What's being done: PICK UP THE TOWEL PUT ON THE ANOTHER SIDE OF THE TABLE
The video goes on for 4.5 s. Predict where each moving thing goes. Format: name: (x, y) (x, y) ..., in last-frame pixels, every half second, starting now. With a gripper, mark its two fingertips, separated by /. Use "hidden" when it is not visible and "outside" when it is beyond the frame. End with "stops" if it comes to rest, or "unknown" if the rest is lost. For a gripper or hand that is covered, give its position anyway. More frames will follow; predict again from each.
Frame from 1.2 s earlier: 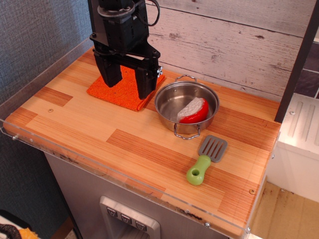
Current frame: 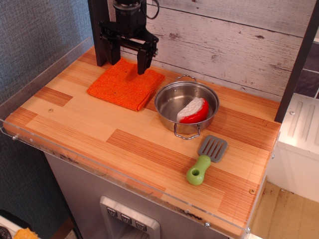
orange towel: (127, 85) (127, 85) (126, 87) (126, 90) (119, 101) (102, 122) (95, 128) (98, 122) (87, 117) (87, 123)
black robot gripper: (114, 64)/(142, 73) (112, 74)/(138, 83) (109, 81)/(134, 90) (105, 87)/(129, 98) (96, 99)/(118, 112) (78, 118)/(100, 133) (70, 118)/(95, 134) (73, 101)/(101, 114) (64, 89)/(94, 101) (61, 85)/(91, 96)

